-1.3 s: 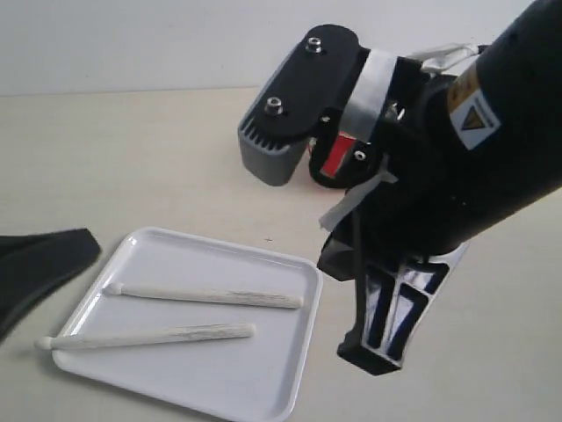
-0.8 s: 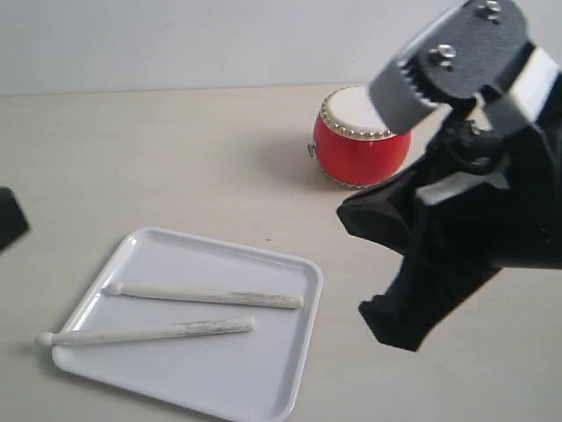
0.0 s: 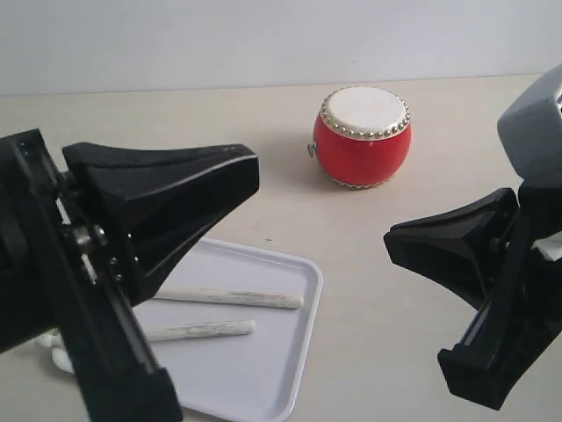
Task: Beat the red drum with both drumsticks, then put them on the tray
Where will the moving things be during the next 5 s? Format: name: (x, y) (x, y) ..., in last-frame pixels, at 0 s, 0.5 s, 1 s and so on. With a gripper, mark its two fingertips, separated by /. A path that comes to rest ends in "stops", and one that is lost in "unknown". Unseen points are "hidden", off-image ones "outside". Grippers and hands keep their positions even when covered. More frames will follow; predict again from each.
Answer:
robot's left gripper: (256, 162)/(257, 163) (264, 145)/(264, 146) (244, 187)/(244, 187) (42, 165)/(42, 165) outside outside outside outside outside outside outside

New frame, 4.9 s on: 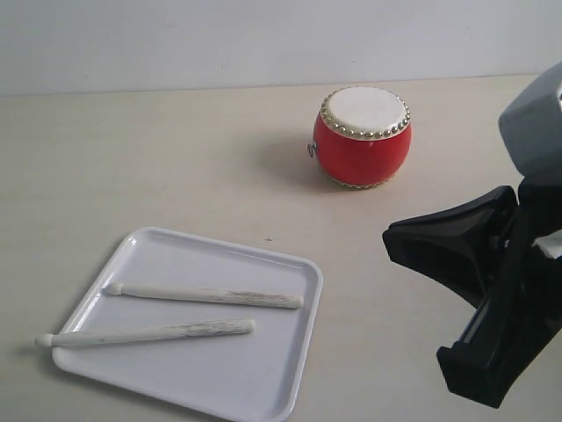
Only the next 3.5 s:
robot's right gripper: (387, 246)/(387, 246) (443, 174)/(443, 173) outside outside stops

